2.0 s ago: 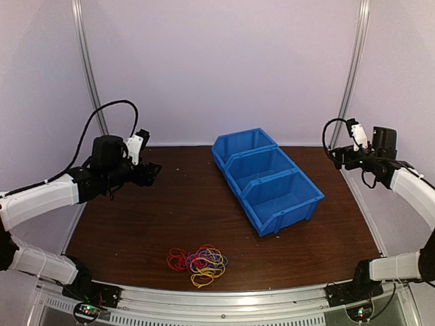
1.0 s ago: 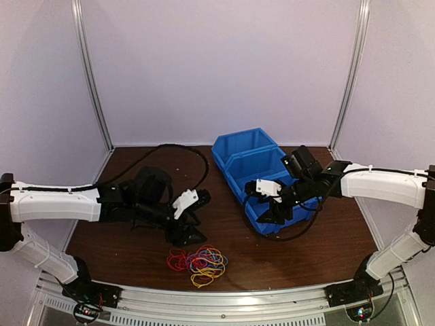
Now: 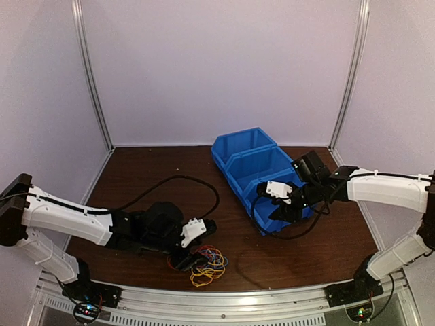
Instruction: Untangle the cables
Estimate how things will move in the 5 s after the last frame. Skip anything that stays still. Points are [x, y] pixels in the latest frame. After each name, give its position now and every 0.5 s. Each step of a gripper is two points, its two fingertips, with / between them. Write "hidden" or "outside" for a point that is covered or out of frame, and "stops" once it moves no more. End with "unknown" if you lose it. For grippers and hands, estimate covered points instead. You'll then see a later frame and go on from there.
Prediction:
red cable: [198, 257] [198, 257] [198, 257] [198, 257] [197, 256] [196, 251] stops
red cable: [199, 259] [199, 259] [199, 259] [199, 259] [199, 259] [198, 254] [198, 251] stops
yellow cable: [208, 269] [208, 269] [208, 269] [208, 269] [208, 268] [211, 260] [213, 254] stops
blue cable: [209, 260] [209, 260] [209, 260] [208, 260] [206, 259] [202, 253] [205, 249] stops
robot's left gripper: [201, 244]/[208, 262] [202, 240]/[209, 258] [199, 242]/[207, 260] [177, 232]/[190, 247] [152, 222]/[171, 231] [153, 222]/[172, 230] [160, 224]/[178, 232] [158, 224]/[176, 231] [156, 227]/[173, 233] stops
robot's right gripper: [270, 217]/[273, 204] [291, 204]/[295, 192] [290, 202]/[296, 187] [238, 227]/[238, 213] [215, 266]/[208, 240] [214, 240]/[214, 231] [222, 232]/[223, 220] [200, 234]/[200, 222] [198, 239]/[197, 233] [196, 236]/[195, 231] [197, 238]/[196, 236]

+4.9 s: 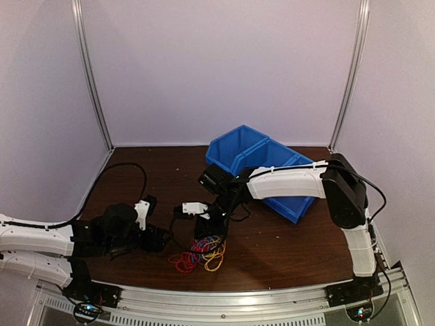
red cable: [196, 249] [192, 238] [196, 218] [206, 212] [211, 218] [211, 220] [210, 220] [205, 218] [197, 209] [186, 184] [170, 148]
red cable: [186, 260] [182, 251] [192, 227] [218, 231] [216, 230] [215, 231] [214, 232] [213, 232] [212, 233] [211, 231] [215, 228]
red cable: [198, 251] [193, 240] [200, 223] [227, 231] [223, 233] [223, 234] [222, 235] [221, 236] [219, 237] [217, 234] [222, 231]
yellow cable: [213, 254] [205, 249] [205, 237] [220, 244] [223, 245] [224, 248] [224, 251] [224, 253] [222, 253] [221, 250] [228, 247]
blue cable: [205, 249] [199, 237] [209, 221] [223, 230] [223, 236] [223, 237] [223, 238] [223, 239] [221, 239] [221, 234] [228, 232]
robot's left gripper: [156, 228]/[172, 234] [162, 230]/[178, 237] [190, 204]/[204, 214] [207, 215]/[216, 221] [193, 208]/[204, 217] [206, 199]/[215, 210] [208, 208]/[208, 208] [193, 190]/[193, 190] [177, 181]/[177, 181] [150, 118]/[150, 118] [118, 64]/[118, 64]
robot's right gripper: [196, 238]/[196, 235] [193, 225]/[193, 225] [195, 201]/[195, 201] [204, 191]/[204, 190] [211, 194]/[211, 194] [214, 193]/[214, 193] [216, 205]/[216, 199] [211, 229]/[212, 217] [212, 235]/[213, 231] [212, 231]/[212, 228] [219, 228]/[221, 224]

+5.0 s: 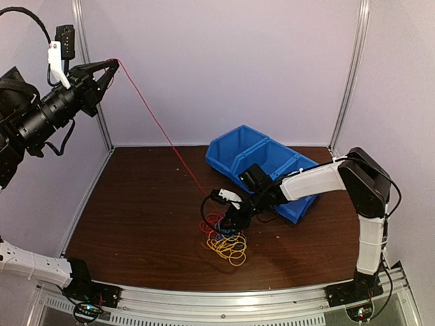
red cable: [170, 148] [183, 180] [185, 191] [183, 190] [186, 164] [195, 198] [200, 205] [204, 202] [212, 192] [223, 144] [282, 114]
red cable: [215, 228] [225, 219] [229, 218] [230, 219] [186, 203] [222, 234] [224, 239] [220, 238] [223, 233] [227, 229] [226, 231]
red cable: [222, 231] [232, 224] [236, 221] [236, 221] [202, 191] [220, 220] [220, 225] [218, 224] [226, 220] [229, 216] [224, 221]
yellow cable: [228, 247] [233, 240] [235, 238] [235, 238] [207, 206] [223, 213] [228, 216] [228, 216] [234, 215] [235, 206] [233, 209]
blue cable: [228, 232] [235, 227] [237, 225] [235, 224] [204, 189] [220, 213] [219, 221] [218, 220] [227, 214] [232, 209] [226, 216]
robot's left gripper: [117, 63]/[117, 63] [139, 110]/[139, 110] [153, 151]/[153, 151] [150, 153]/[150, 153] [154, 165]/[158, 167] [157, 194]/[171, 202] [172, 203]/[180, 210] [204, 202]/[214, 210] [225, 202]/[230, 205] [227, 202]/[230, 204] [219, 220]/[222, 223]
robot's right gripper: [222, 227]/[223, 223] [230, 219]/[232, 206] [217, 225]/[218, 209] [209, 215]/[209, 214] [200, 150]/[200, 150] [204, 167]/[204, 167] [204, 185]/[204, 185] [205, 180]/[205, 180] [207, 169]/[207, 169] [236, 92]/[236, 92] [279, 40]/[279, 40]

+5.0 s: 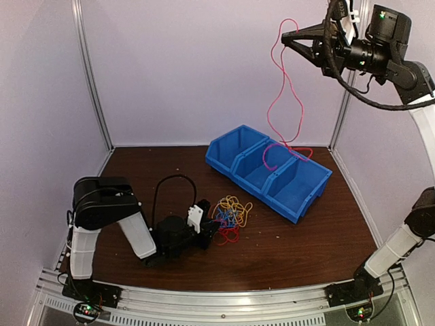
red cable: [287, 111] [260, 138] [283, 163] [302, 168] [300, 186] stops
red cable: [224, 221] [222, 222] [222, 222] [222, 222] [222, 222] [222, 222] [222, 222] [222, 222] [219, 228] [216, 232] [215, 232]
yellow cable: [232, 209] [232, 210] [232, 210] [232, 210] [232, 210] [232, 210] [232, 210] [232, 210] [219, 210] [211, 212] [209, 213]
blue cable: [226, 217] [223, 218] [223, 218] [223, 218] [223, 218] [223, 218] [223, 218] [223, 218] [218, 223] [213, 227] [210, 228]
robot's left gripper: [217, 221]/[220, 224] [201, 203]/[211, 210] [194, 201]/[206, 209] [189, 202]/[202, 210] [185, 207]/[198, 214] [185, 208]/[198, 216] [189, 208]/[202, 216] [219, 187]/[230, 193] [219, 212]/[227, 215] [193, 213]/[203, 217] [193, 195]/[205, 198]
robot's right gripper: [282, 39]/[282, 39] [269, 85]/[269, 85] [286, 116]/[286, 115] [307, 131]/[307, 131] [298, 162]/[299, 162] [301, 182]/[305, 178] [293, 150]/[303, 140] [262, 190]/[265, 180] [259, 210]/[260, 199] [241, 226]/[240, 216] [239, 242]/[238, 232]

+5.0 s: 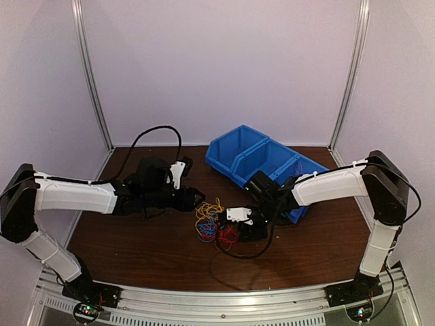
red cable: [225, 236] [224, 236] [225, 230] [230, 218] [240, 215] [243, 219] [206, 147] [199, 170] [184, 143] [159, 118] [150, 109]
red cable: [215, 232] [214, 232] [216, 231] [223, 231] [241, 234] [244, 236] [243, 238] [243, 238] [243, 238] [239, 229] [229, 202]
yellow cable: [209, 213] [209, 214] [211, 215] [216, 217] [228, 222] [229, 222] [230, 225] [230, 225] [230, 225] [222, 224] [220, 221]
blue cable: [210, 228] [210, 229] [212, 230] [220, 233] [241, 236] [242, 237] [241, 237] [241, 237] [241, 237] [237, 229] [229, 208]
robot's left gripper: [193, 195]/[205, 198] [201, 203]/[212, 206] [201, 203]/[212, 206] [210, 208]/[219, 215] [218, 198]/[227, 207] [226, 198]/[226, 198] [179, 90]/[179, 90] [172, 116]/[172, 116] [143, 77]/[143, 77] [106, 62]/[106, 62] [23, 34]/[23, 34]
robot's right gripper: [239, 242]/[238, 232] [231, 235]/[231, 230] [229, 230]/[230, 226] [237, 213]/[237, 213] [239, 203]/[239, 203] [241, 208]/[241, 207] [244, 215]/[245, 212] [244, 218]/[244, 208] [228, 210]/[229, 195] [224, 184]/[224, 183] [223, 142]/[223, 142]

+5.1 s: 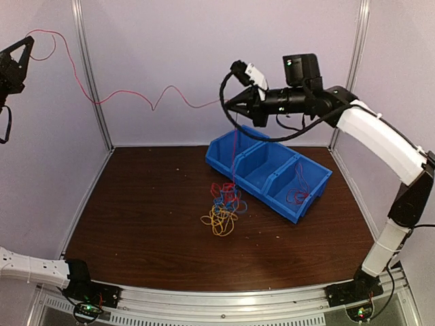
red cable: [150, 109] [164, 129] [207, 133] [243, 145] [277, 159] [294, 151] [309, 126] [311, 128] [310, 143] [307, 163] [301, 177]
red cable: [226, 195] [230, 206] [231, 216] stops
yellow cable: [220, 220] [232, 201] stops
blue cable: [228, 202] [230, 207] [230, 214] stops
robot's left gripper: [35, 38]/[35, 38] [75, 67]/[75, 67] [110, 95]/[110, 95] [156, 144]/[158, 145] [192, 171]/[207, 182] [195, 182]/[209, 193] [195, 182]/[210, 192] [195, 184]/[209, 194] [195, 187]/[209, 197] stops
robot's right gripper: [226, 107]/[226, 107] [229, 111]/[229, 111] [253, 57]/[253, 56] [254, 100]/[254, 99] [297, 89]/[297, 89] [317, 87]/[317, 87] [341, 42]/[341, 42] [338, 49]/[338, 49] [335, 72]/[335, 71] [330, 110]/[331, 110] [316, 148]/[316, 148]

